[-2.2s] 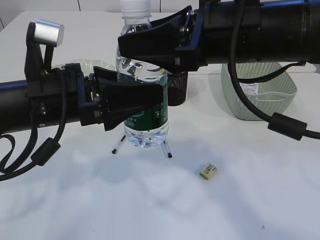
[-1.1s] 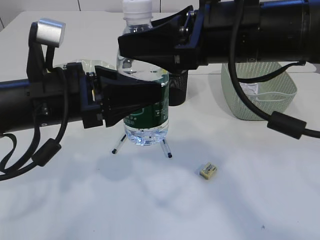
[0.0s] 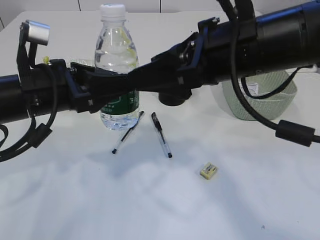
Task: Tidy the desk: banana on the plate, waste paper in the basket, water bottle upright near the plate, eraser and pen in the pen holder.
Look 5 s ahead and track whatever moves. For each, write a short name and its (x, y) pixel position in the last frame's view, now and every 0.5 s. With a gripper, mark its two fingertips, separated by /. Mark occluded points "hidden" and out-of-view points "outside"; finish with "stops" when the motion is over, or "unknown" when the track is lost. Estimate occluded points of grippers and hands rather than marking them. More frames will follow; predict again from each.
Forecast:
clear water bottle with green label: (117, 70) (97, 68) (68, 64) (44, 60) (45, 64) (62, 93) (73, 102) (76, 102) (77, 101) (77, 103) (77, 106)
robot's left gripper: (126, 77)/(136, 82) (103, 75)/(113, 81) (72, 70)/(81, 75) (51, 65)/(61, 70) (49, 70)/(60, 75) (67, 97)/(78, 101) (76, 107)/(88, 110) (80, 104)/(91, 107) (79, 104)/(92, 108) (79, 101)/(94, 106) (79, 97)/(95, 104)
robot's right gripper: (134, 82)/(152, 69) (171, 105)/(191, 91) (222, 104)/(246, 89) (238, 109)/(263, 93) (240, 111)/(264, 94) (240, 111)/(265, 95) (241, 112)/(266, 95) (243, 114)/(267, 97) stops

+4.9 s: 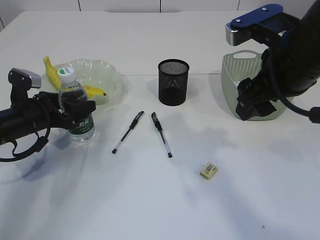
robot's left gripper: (79, 99)/(96, 106) (74, 76)/(91, 85) (63, 43)/(83, 53) (51, 25)/(72, 33) (1, 19)/(29, 24) outside/(11, 23) outside outside outside stops
robot's right gripper: (243, 114)/(267, 98) (244, 114)/(268, 97) (244, 114)/(269, 97) (246, 113)/(270, 96) (246, 113)/(270, 95) (246, 113)/(270, 96) (240, 120)/(265, 105) (236, 124)/(262, 111) (232, 120)/(260, 108) (218, 130)/(243, 120) (215, 160)/(233, 145)

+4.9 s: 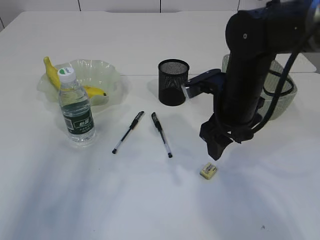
small yellow eraser: (209, 171) (209, 171) (209, 171) (209, 171) (209, 171) (209, 171) (209, 172) (208, 170) (193, 130) (182, 87) (183, 59)
robot's right gripper: (215, 156)/(234, 141) (210, 168)/(225, 155) (198, 177)/(213, 163) (201, 177)/(215, 163) (199, 175)/(213, 161) (198, 176)/(212, 163) (201, 176)/(210, 168) (201, 174)/(209, 167) (185, 134)/(194, 127) (177, 87)/(187, 82) (176, 54)/(187, 50)

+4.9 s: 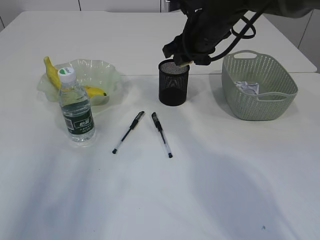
small yellow eraser: (185, 61) (176, 50) (173, 65) hidden hidden hidden hidden hidden hidden hidden hidden
robot's right gripper: (178, 61)/(188, 57) (170, 48)/(180, 46) (169, 63)/(179, 61) (168, 65)/(180, 63) (167, 66)/(181, 64) (170, 50)/(184, 48) (163, 55)/(178, 52) (159, 69)/(175, 64) (156, 90)/(171, 86) (155, 111)/(169, 107) (154, 124)/(167, 120)

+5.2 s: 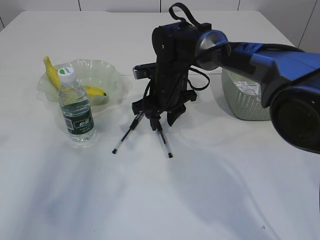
black gel pen: (162, 135) (162, 135) (162, 135) (162, 135) (162, 128) (162, 120) (162, 112) (189, 122) (213, 132) (193, 91) (188, 68)
robot's left gripper: outside outside outside outside outside outside outside outside outside outside/(1, 70) outside/(1, 70)
robot's right gripper: (154, 127)/(168, 123) (155, 134)/(168, 130) (155, 133)/(167, 130) (156, 135)/(164, 132) (158, 134)/(161, 133) (156, 128)/(158, 128) (157, 107)/(158, 107) (184, 119)/(185, 118) (211, 134)/(213, 133) (191, 89)/(193, 88) (185, 55)/(187, 55)

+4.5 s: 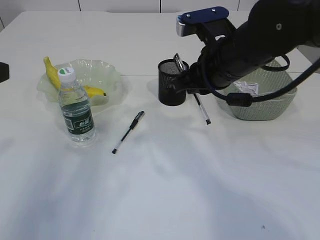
black gel pen: (193, 89) (188, 67) (183, 45) (178, 30) (175, 40) (171, 53) (167, 74) (170, 74) stops
robot's right gripper: (191, 88)/(193, 87) (184, 54)/(186, 54) (179, 40)/(180, 40) (176, 29)/(177, 29) (172, 48)/(173, 48) (171, 50)/(174, 50) (169, 50)/(175, 49) (174, 37)/(181, 36) (166, 13)/(174, 12) (176, 47)/(184, 45) (168, 67)/(176, 67)

